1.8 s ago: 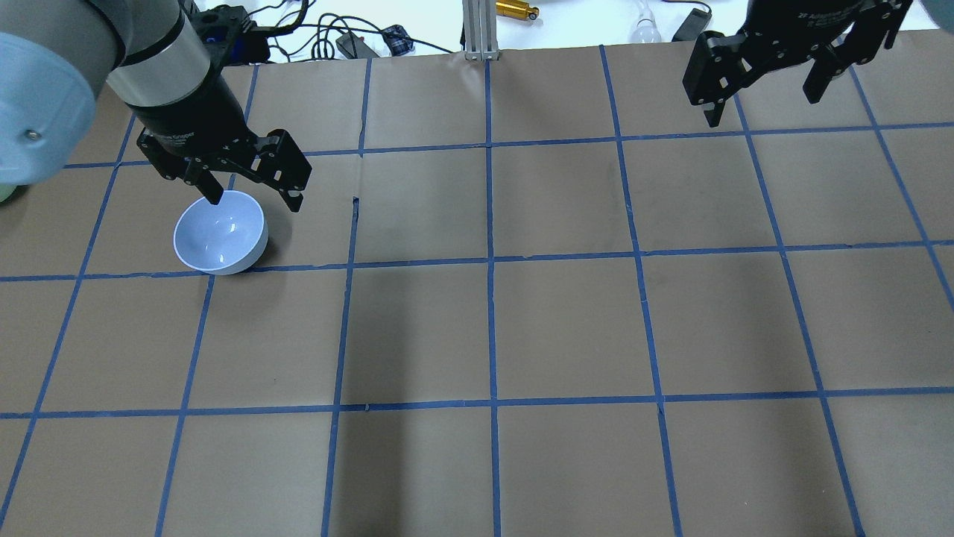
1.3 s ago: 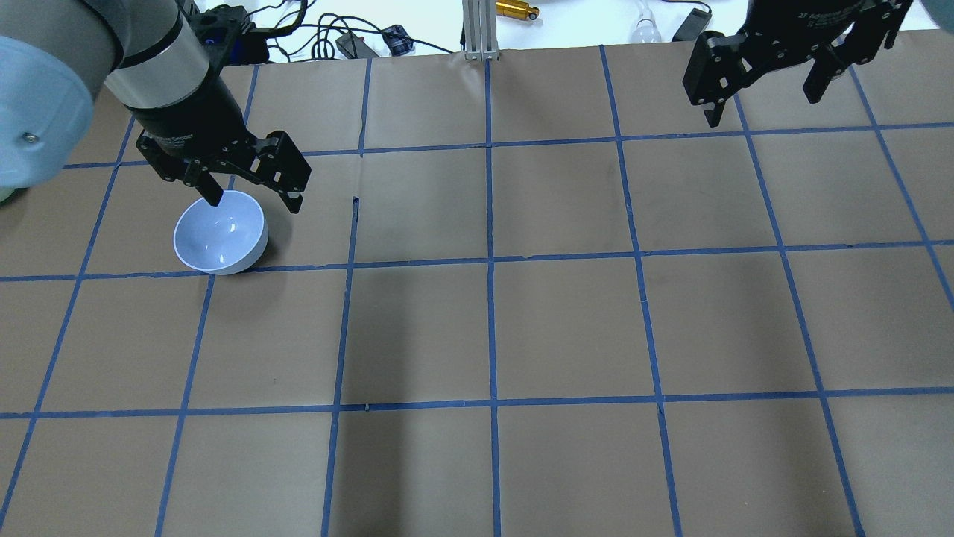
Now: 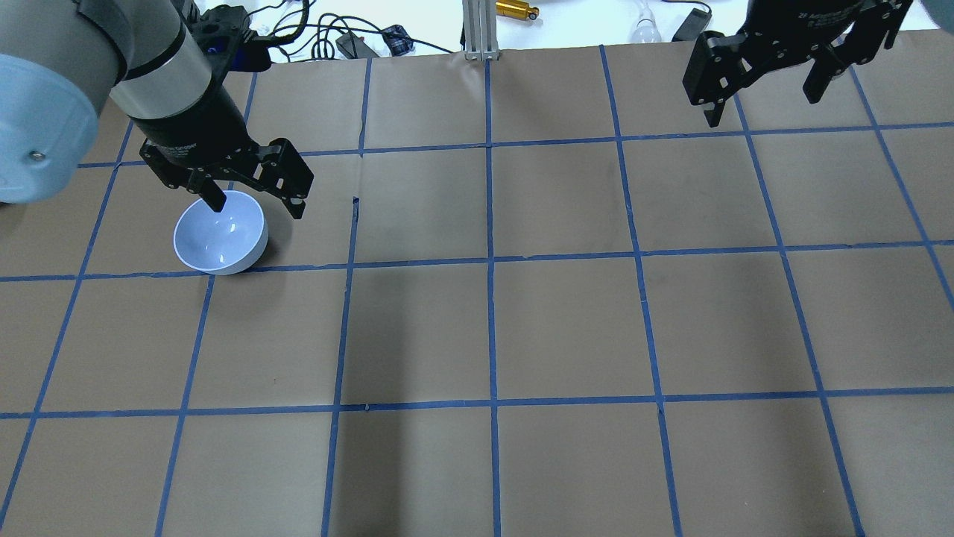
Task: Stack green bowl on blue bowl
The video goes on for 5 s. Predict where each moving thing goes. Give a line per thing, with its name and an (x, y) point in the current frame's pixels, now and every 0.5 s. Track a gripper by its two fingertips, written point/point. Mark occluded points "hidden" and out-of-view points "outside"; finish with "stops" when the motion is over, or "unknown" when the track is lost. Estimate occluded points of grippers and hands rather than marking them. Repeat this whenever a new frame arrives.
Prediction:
robot's left gripper: (228, 208)/(300, 215) (227, 198)/(299, 205) (218, 196)/(290, 205) (128, 181)/(190, 200) (49, 169)/(97, 198) outside outside outside outside outside outside

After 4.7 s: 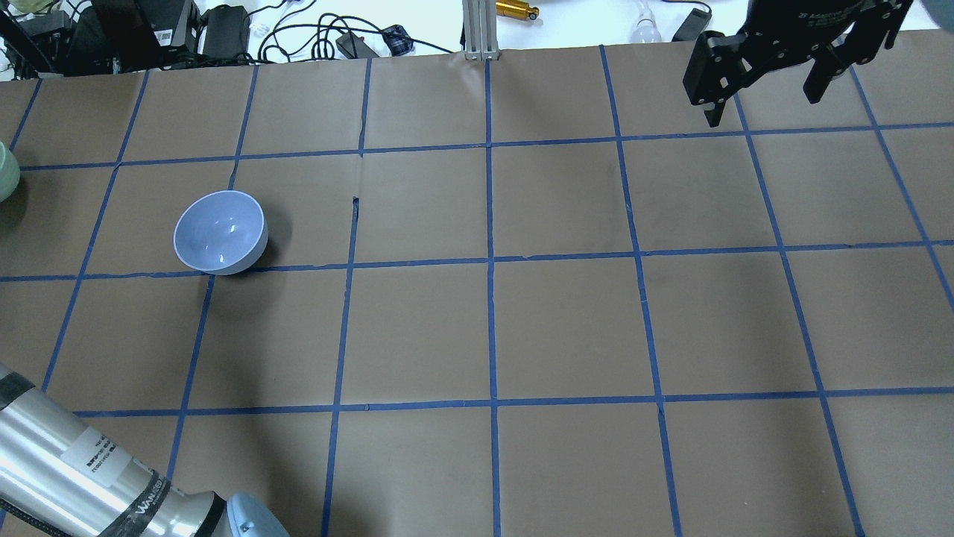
green bowl: (4, 173) (4, 173) (4, 173) (2, 172) (0, 172) (0, 172) (0, 162) (2, 130) (6, 101) (48, 100) (123, 127)
robot's left gripper: outside outside outside outside outside outside outside outside outside (48, 123)/(50, 125) (163, 148)/(165, 150)

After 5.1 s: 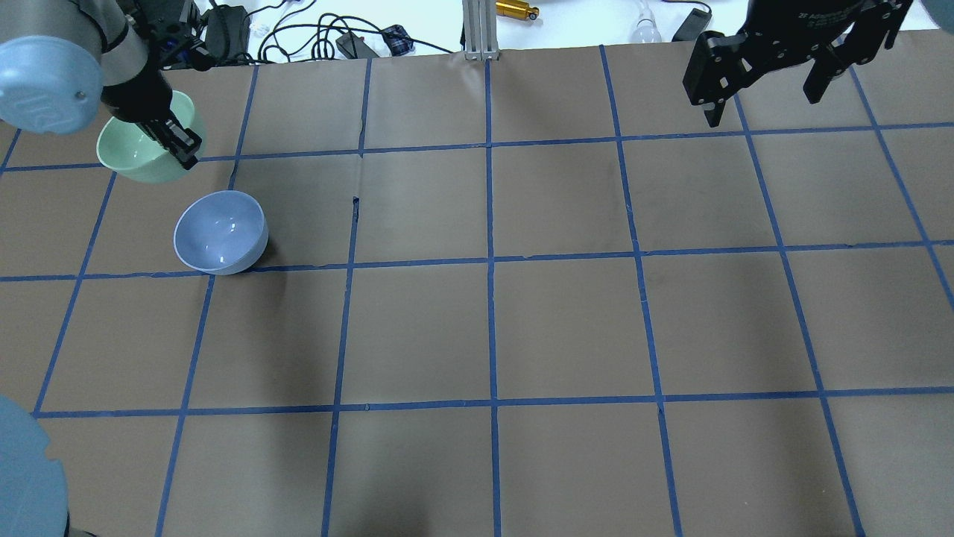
green bowl: (149, 139) (189, 183) (195, 199) (201, 209) (209, 218) (216, 228) stops
robot's left gripper: (185, 162)/(187, 163) (228, 206)/(230, 207) (231, 222)/(233, 223) (226, 229)/(228, 231) (220, 220)/(239, 232) (190, 186)/(242, 208) (198, 156)/(260, 170) (218, 156)/(291, 160) (227, 176)/(305, 175) (225, 185)/(303, 185) (210, 187)/(289, 185)

